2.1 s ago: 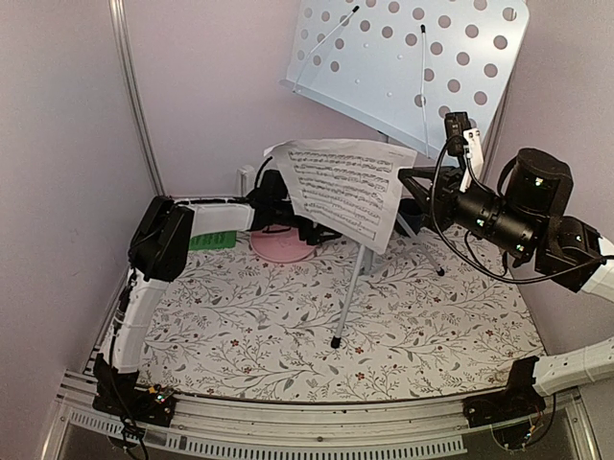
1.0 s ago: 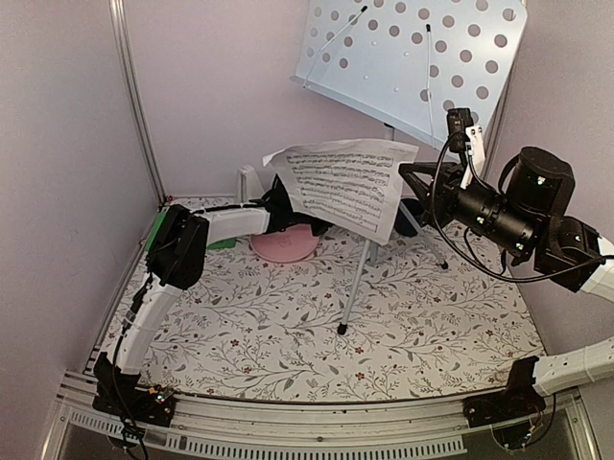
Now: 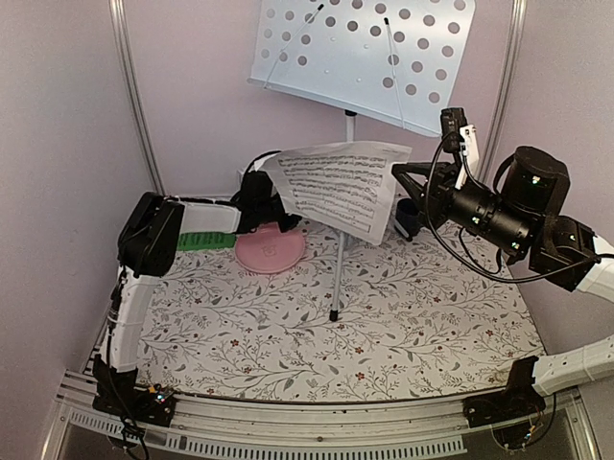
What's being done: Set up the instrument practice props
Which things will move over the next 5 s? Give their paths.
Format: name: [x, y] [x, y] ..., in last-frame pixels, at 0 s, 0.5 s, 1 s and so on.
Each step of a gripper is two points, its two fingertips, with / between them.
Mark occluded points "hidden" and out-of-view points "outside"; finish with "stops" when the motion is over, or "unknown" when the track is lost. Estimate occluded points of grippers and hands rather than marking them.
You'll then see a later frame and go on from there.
white sheet music page: [339, 189] [330, 192] [326, 175] [354, 125] [377, 81] [384, 63] [388, 74] [373, 91] [340, 93] [310, 97] [319, 125]
light blue music stand: [355, 144] [355, 147] [363, 153] stops
pink plate: [270, 248] [242, 258] stops
robot's left gripper: [308, 207]/[309, 211] [301, 223]/[303, 227] [305, 231]/[311, 243] [285, 207]/[300, 231] [263, 159]/[285, 185] [256, 82]/[282, 101] [281, 69]/[309, 110] [280, 96]/[299, 149] [296, 99]/[324, 135] [267, 81]/[267, 81] [275, 112]/[275, 112]
robot's right gripper: [394, 168]/[394, 168] [389, 172]/[389, 172] [391, 147]/[391, 147] [418, 70]/[418, 70] [444, 30]/[444, 30] [458, 4]/[458, 4] outside [418, 13]/[418, 13] [391, 24]/[391, 24] [360, 77]/[395, 58] [367, 105]/[384, 72]

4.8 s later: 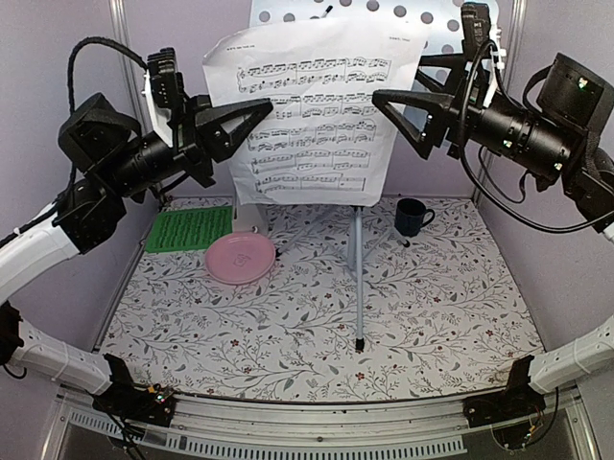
white sheet music page: [312, 111] [328, 142] [353, 117] [409, 61] [405, 52] [401, 48] [396, 46] [383, 46] [368, 46] [367, 41] [369, 36]
robot's left gripper: [269, 101]/[269, 101] [288, 120]/[288, 120] [281, 89]/[291, 107] [267, 29]/[288, 43] [302, 36]/[320, 49] [302, 34]/[311, 40] [308, 40]/[308, 40] [300, 39]/[300, 39] [298, 42]/[298, 42] [287, 37]/[288, 38] [295, 39]/[296, 39]
robot's right gripper: [373, 95]/[401, 63] [366, 103]/[367, 100] [391, 85]/[391, 85] [449, 20]/[449, 20] [455, 10]/[455, 10] [451, 6]/[451, 6] [452, 4]/[452, 4] [438, 5]/[438, 5] outside outside outside

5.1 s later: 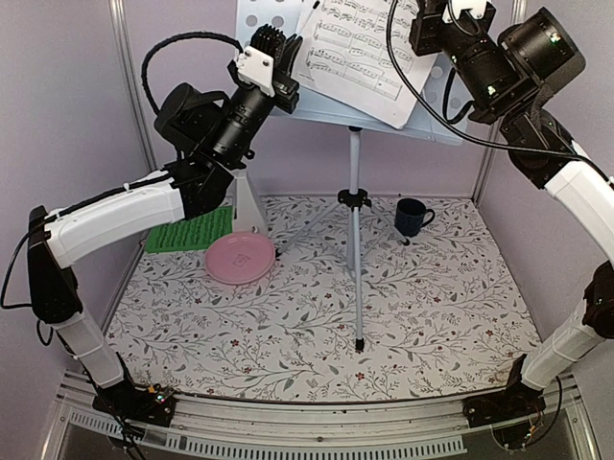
white sheet music page: [369, 34] [326, 34] [310, 33] [310, 33] [316, 33] stops
robot's left gripper: [299, 40]/[300, 40] [311, 46]/[311, 47] [314, 49]/[314, 50] [310, 46]/[320, 54] [310, 60]/[342, 89] [267, 73]/[311, 103] [261, 93]/[304, 121] [259, 107]/[300, 134] [260, 124]/[299, 152] [254, 141]/[290, 170] [231, 166]/[261, 182]
robot's right gripper: outside outside outside outside [323, 2]/outside outside [344, 6]/outside [356, 17]/outside [349, 34]/[395, 5] [358, 59]/[400, 30] [327, 161]/[353, 119]

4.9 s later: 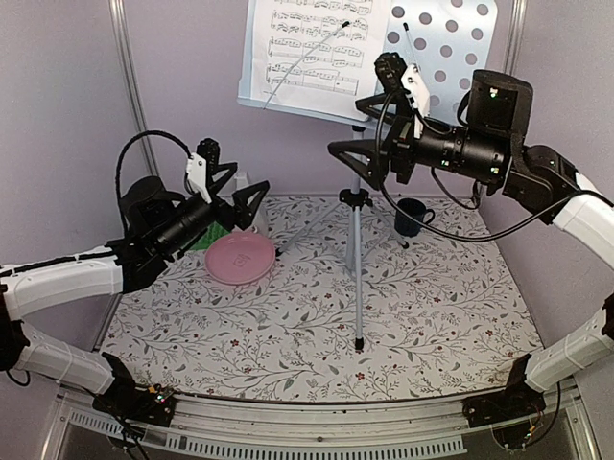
robot's left gripper: [236, 166]/[267, 184] [183, 185]/[210, 179] [144, 229]/[162, 209] [141, 249]/[151, 234] [144, 249]/[152, 238] stops
robot's right gripper: [330, 146]/[358, 105] [318, 217]/[336, 175] [310, 233]/[328, 193] [309, 233]/[327, 193] [309, 232]/[328, 192] [308, 233]/[327, 194] [308, 233]/[326, 194] [306, 233]/[325, 195] [305, 228]/[324, 191] stops

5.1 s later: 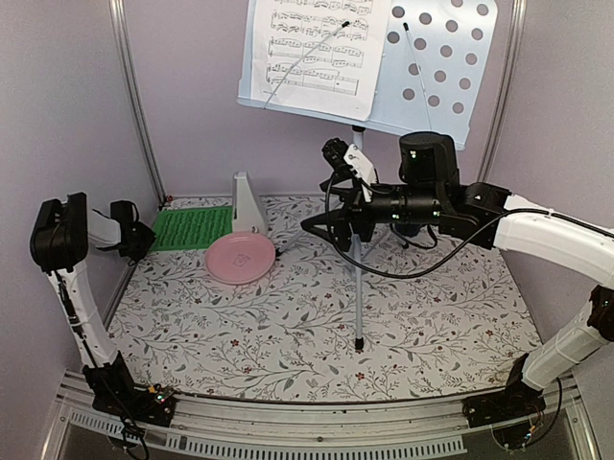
green sheet music page: [192, 228] [193, 224] [184, 215] [173, 187] [191, 211] [211, 241] [252, 277] [288, 303] [310, 322] [297, 313] [307, 258]
robot's left gripper: [146, 247]/[150, 240] [152, 242]/[152, 242] [142, 180]/[142, 180] [152, 130]/[152, 130] [176, 153]/[176, 153] [183, 193]/[183, 193] [203, 230]/[203, 230] [251, 264]/[251, 264] [272, 273]/[272, 273] [273, 241]/[271, 253] [235, 214]/[246, 251]
robot's right gripper: [303, 225]/[322, 188] [304, 225]/[323, 188] [305, 222]/[324, 186] [309, 220]/[327, 183] [317, 223]/[328, 177] [325, 233]/[327, 179] [329, 232]/[328, 174] [303, 241]/[300, 190] [292, 274]/[288, 240] [287, 263]/[287, 263] [355, 157]/[355, 157]

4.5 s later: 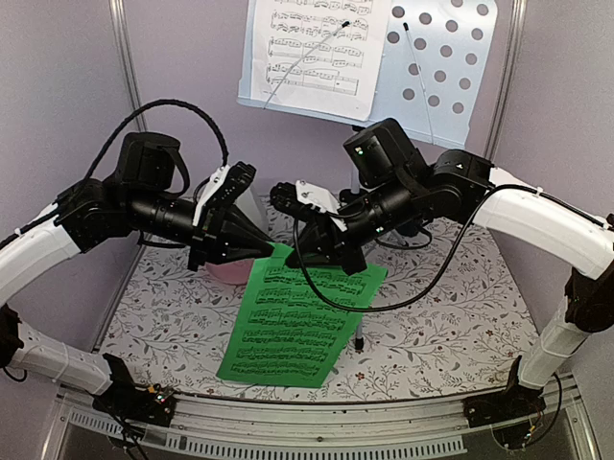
green sheet music page: [296, 317] [307, 262] [317, 207] [322, 193] [325, 215] [327, 252] [317, 269] [321, 266] [332, 253] [353, 207] [373, 147]
robot's left gripper: [273, 247]/[272, 253] [237, 214]/[247, 251] [237, 211]/[241, 239] [242, 206]/[242, 206] [254, 207]/[254, 207] [277, 221]/[277, 221] [281, 226]/[281, 226] [283, 226]/[283, 226] [281, 215]/[282, 220] [233, 176]/[244, 209] [276, 161]/[284, 197]
robot's right gripper: [287, 264]/[287, 264] [349, 165]/[349, 165] [390, 128]/[390, 128] [372, 174]/[391, 141] [364, 153]/[388, 113] [301, 206]/[318, 159] [297, 202]/[314, 162] [288, 230]/[301, 199] [301, 219]/[301, 219] [359, 150]/[359, 150] [395, 113]/[395, 113]

